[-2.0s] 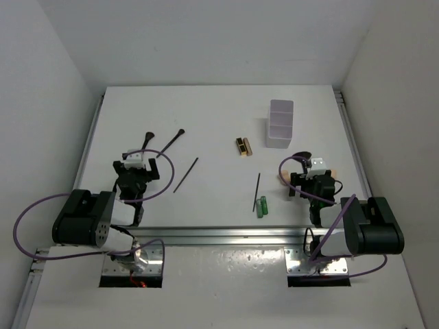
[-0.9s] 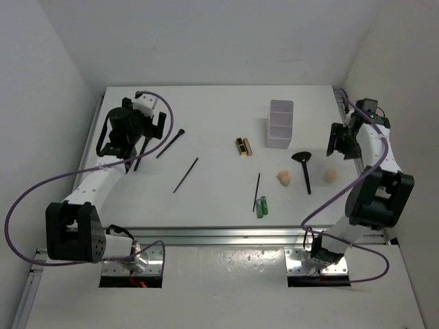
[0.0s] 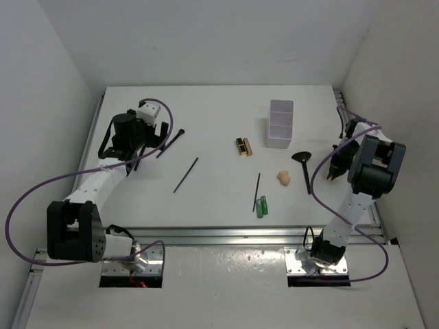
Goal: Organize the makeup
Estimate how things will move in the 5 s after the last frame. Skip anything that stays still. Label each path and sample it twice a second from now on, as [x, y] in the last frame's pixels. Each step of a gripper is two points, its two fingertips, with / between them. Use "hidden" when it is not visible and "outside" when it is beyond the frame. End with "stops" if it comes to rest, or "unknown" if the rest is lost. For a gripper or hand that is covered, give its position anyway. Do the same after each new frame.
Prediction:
beige makeup sponge: [331, 175] hidden hidden [282, 117] hidden hidden hidden hidden hidden hidden hidden
beige makeup sponge: [284, 178] [284, 178] [284, 178] [284, 178] [284, 178] [284, 178] [284, 178] [284, 178] [285, 178] [283, 159] hidden
robot's left gripper: [147, 126]/[168, 135] [148, 130]/[169, 138] [149, 131]/[169, 139] [149, 134]/[169, 142] [149, 136]/[169, 144] [150, 136]/[170, 144] [150, 140]/[170, 148] [148, 143]/[168, 150] stops
robot's right gripper: [330, 179]/[331, 179] [327, 156]/[328, 156] [290, 123]/[291, 123] [283, 118]/[283, 118] [277, 123]/[286, 121] [275, 123]/[289, 121] [277, 139]/[295, 136] [277, 179]/[288, 178] [286, 180]/[287, 180] [285, 167]/[285, 167] [278, 122]/[279, 122]

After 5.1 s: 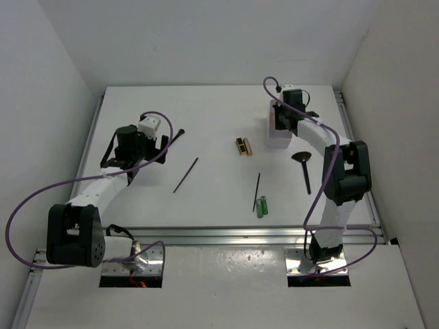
robot's right gripper: [278, 123]/[278, 123] [277, 116]/[277, 116] [277, 121]/[277, 121] [283, 120]/[285, 119] [283, 122]/[292, 115] [288, 129]/[299, 127] [291, 133]/[296, 133] [293, 127]/[299, 127] [287, 134]/[292, 134] stops

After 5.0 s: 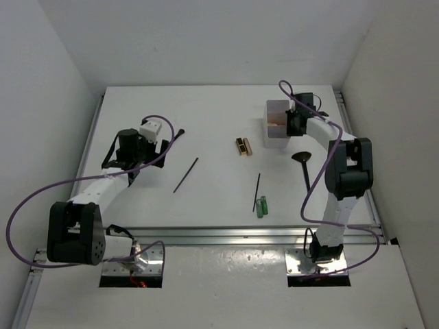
black fan brush: [304, 171] [304, 171] [304, 171] [304, 171] [303, 171] [298, 136] [292, 87] [281, 83] [278, 103] [283, 107] [284, 107]
robot's left gripper: [145, 147]/[165, 155] [145, 147]/[165, 155] [145, 147]/[165, 155] [144, 148]/[164, 155] [143, 148]/[164, 155] [143, 148]/[164, 155] [142, 148]/[163, 154] [139, 150]/[161, 155] [140, 140]/[160, 146] [138, 132]/[150, 137] [140, 146]/[146, 149]
robot's right gripper: [290, 134]/[291, 134] [286, 136]/[295, 136] [293, 125]/[310, 125] [299, 164]/[312, 164] [303, 174]/[308, 174] [312, 165]/[313, 165] [294, 87]/[296, 86] [278, 87]/[279, 86] [273, 106]/[280, 105] [274, 95]/[290, 92] [274, 108]/[291, 104]

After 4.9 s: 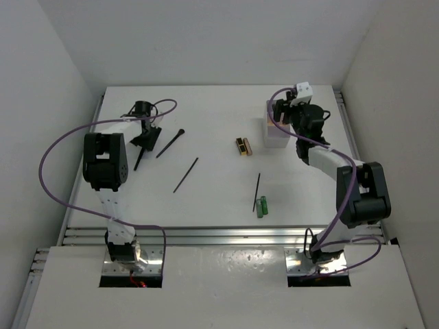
black powder brush: [143, 151] [142, 142] [154, 103] [202, 69] [208, 75] [210, 80] [259, 86] [279, 88] [280, 102] [283, 106] [284, 106]
robot's left gripper: [138, 146]/[149, 150] [145, 146]/[145, 146] [151, 93]/[152, 93] [204, 68]/[205, 68] [211, 73]/[212, 73] [212, 78]/[212, 78] [179, 75]/[195, 83] [154, 101]/[172, 107] [154, 116]/[172, 123] [168, 134]/[182, 144] [175, 138]/[180, 141]
robot's right gripper: [274, 104]/[291, 100] [279, 110]/[297, 105] [257, 112]/[272, 102] [206, 91]/[215, 83] [203, 87]/[209, 83] [205, 86]/[207, 85] [253, 91]/[256, 91] [280, 90]/[283, 90] [274, 100]/[281, 100] [274, 94]/[287, 92] [274, 99]/[289, 97]

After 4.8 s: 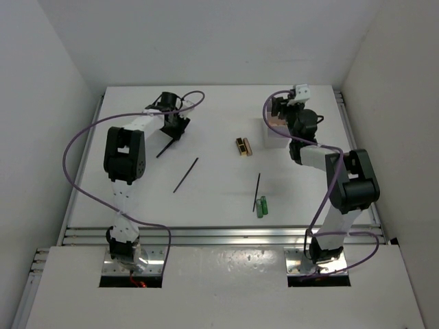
black angled blush brush: [171, 143] [174, 146] [186, 101] [210, 88] [215, 88] [254, 87] [277, 93] [279, 102] hidden [285, 106] [285, 106]
robot's left gripper: [173, 135]/[180, 139] [178, 145]/[178, 145] [190, 106]/[190, 106] [216, 79]/[216, 79] [219, 83]/[219, 83] [203, 84]/[218, 94] [183, 138]/[197, 148] [182, 148]/[194, 160] [175, 138]/[189, 148] [158, 146]/[175, 154] [154, 150]/[172, 157]
robot's right gripper: [274, 96]/[288, 94] [276, 97]/[290, 94] [259, 95]/[275, 88] [207, 94]/[219, 86] [212, 89]/[213, 88] [242, 91]/[244, 91] [276, 88]/[278, 87] [270, 104]/[281, 102] [261, 98]/[283, 91] [257, 165]/[269, 162] [253, 180]/[262, 179]

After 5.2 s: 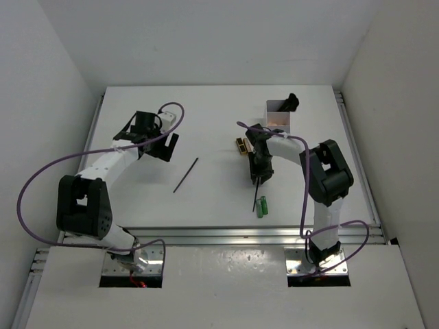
thin black eye brush: [257, 192] [255, 192] [260, 145] [271, 95] [275, 104] [282, 108] stops
green cosmetic tube: [259, 208] [265, 209] [273, 209] [281, 209] [289, 209] [299, 208] [308, 208] [317, 207] [325, 205] [333, 203] [339, 202]
green cosmetic tube: [264, 205] [276, 205] [295, 205] [308, 204] hidden [346, 198] [357, 194] hidden hidden hidden hidden
robot's left gripper: [154, 148]/[171, 156] [153, 147]/[171, 155] [153, 148]/[171, 155] [154, 152]/[172, 159] [155, 157]/[172, 165] [158, 151]/[175, 158] [161, 152]/[177, 159] [166, 153]/[182, 162] stops
robot's right gripper: [255, 183]/[261, 183] [255, 183]/[256, 183] [242, 161]/[242, 161] [279, 74]/[280, 74] [269, 98]/[290, 98] [329, 159]/[355, 168] [338, 192]/[359, 206] [344, 178]/[369, 187] [347, 176]/[368, 189] [357, 182]/[367, 203] [339, 172]/[356, 189]

